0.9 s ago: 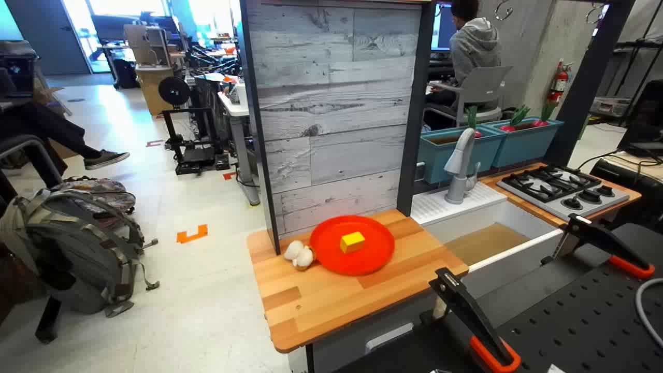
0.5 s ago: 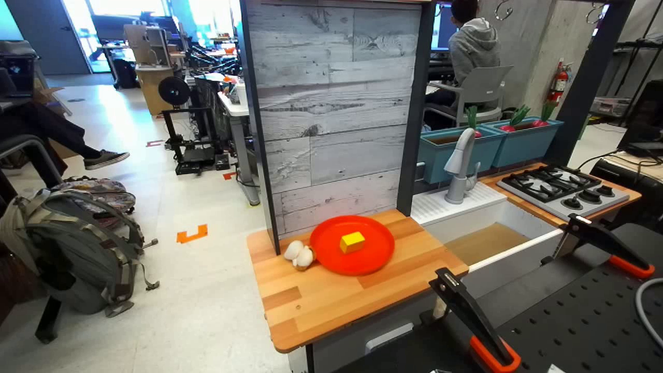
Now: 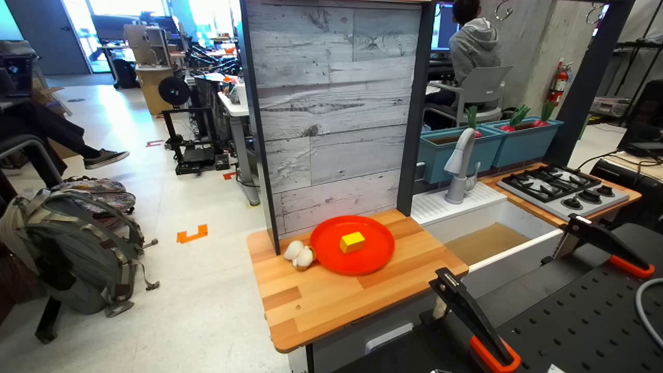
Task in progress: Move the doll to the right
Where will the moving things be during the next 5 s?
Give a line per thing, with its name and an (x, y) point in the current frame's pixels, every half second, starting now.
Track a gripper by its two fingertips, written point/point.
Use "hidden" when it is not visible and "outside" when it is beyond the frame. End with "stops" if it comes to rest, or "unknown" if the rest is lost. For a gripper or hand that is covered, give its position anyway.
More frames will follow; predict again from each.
gripper: outside outside (438, 97)/(369, 97) (379, 175)/(322, 179) (380, 169)/(322, 171) (375, 185)/(323, 190) (354, 229)/(307, 241) (332, 246)/(289, 258) (318, 243)/(278, 253) (308, 250)/(293, 255) (302, 252)/(296, 253)

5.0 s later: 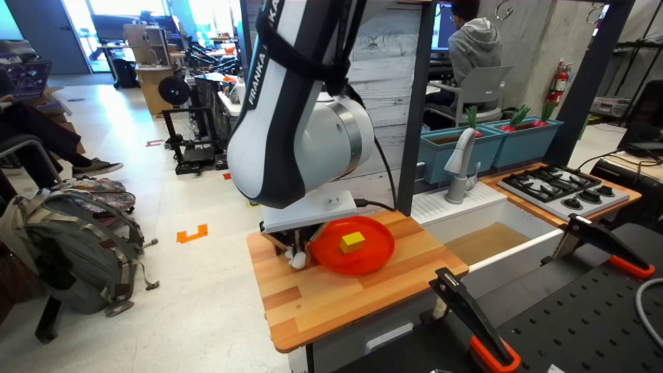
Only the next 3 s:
small white and brown plush doll: (297, 256) (292, 242) (376, 228) (436, 220) (437, 224) (420, 235) (416, 241)
gripper: (302, 252)/(296, 253) (295, 239)/(289, 240) (369, 209)/(363, 210) (455, 213)/(449, 213) (450, 217)/(444, 216) (420, 235)/(414, 234) (421, 238)/(416, 238)

